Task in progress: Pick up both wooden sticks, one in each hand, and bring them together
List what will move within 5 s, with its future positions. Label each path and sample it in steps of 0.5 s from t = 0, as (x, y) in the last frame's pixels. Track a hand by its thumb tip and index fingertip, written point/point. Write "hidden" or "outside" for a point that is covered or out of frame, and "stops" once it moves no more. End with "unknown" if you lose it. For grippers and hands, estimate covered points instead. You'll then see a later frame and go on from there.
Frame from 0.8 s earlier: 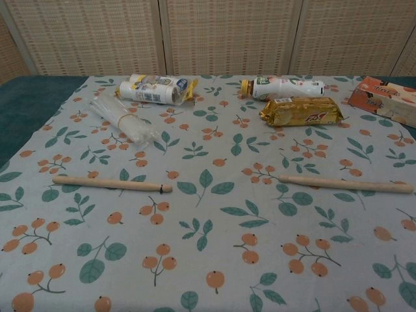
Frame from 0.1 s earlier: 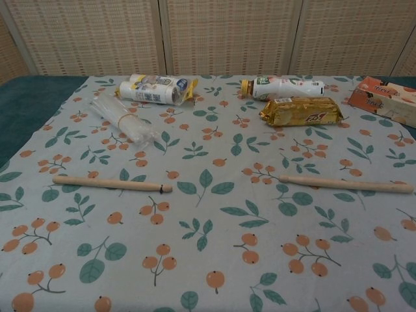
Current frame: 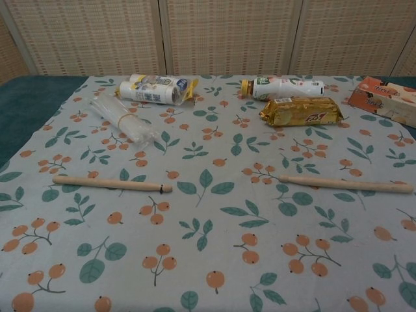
wooden drumstick with black band: (112, 184) (112, 184) (112, 184) (112, 184) (112, 184) (112, 184) (112, 186) (112, 177) (62, 133) (25, 98) (15, 82)
left robot hand: outside outside (55, 183)/(80, 159) (79, 187)/(101, 162) (88, 189)/(107, 166) (86, 191)/(99, 176) (86, 190)/(92, 181) (84, 184)/(88, 173) outside outside outside

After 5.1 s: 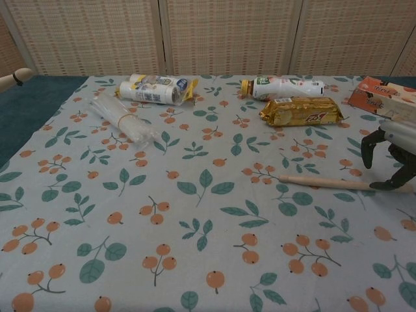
wooden drumstick with black band: (14, 79) (14, 80) (15, 82) (14, 80) (15, 83) (36, 103) (103, 127) (169, 131) (178, 138) (182, 145) (151, 134)
plain wooden drumstick: (346, 185) (346, 185) (345, 184) (347, 186) (357, 175) (361, 131) (335, 84) (292, 70) (272, 109) (275, 134) (293, 124)
left robot hand: outside outside outside outside outside outside (73, 142)/(77, 131) (129, 149)/(135, 136) (140, 154)/(146, 141) (146, 157)/(151, 146) (116, 145)/(120, 134)
right robot hand: (370, 186)/(368, 168) (356, 192)/(354, 179) (351, 192)/(347, 179) (351, 193)/(347, 182) (362, 183)/(359, 172) (371, 144)/(371, 131) (346, 101)/(344, 88) (304, 87)/(303, 73) (287, 123)/(281, 109) (291, 146)/(280, 132) (307, 135)/(298, 122)

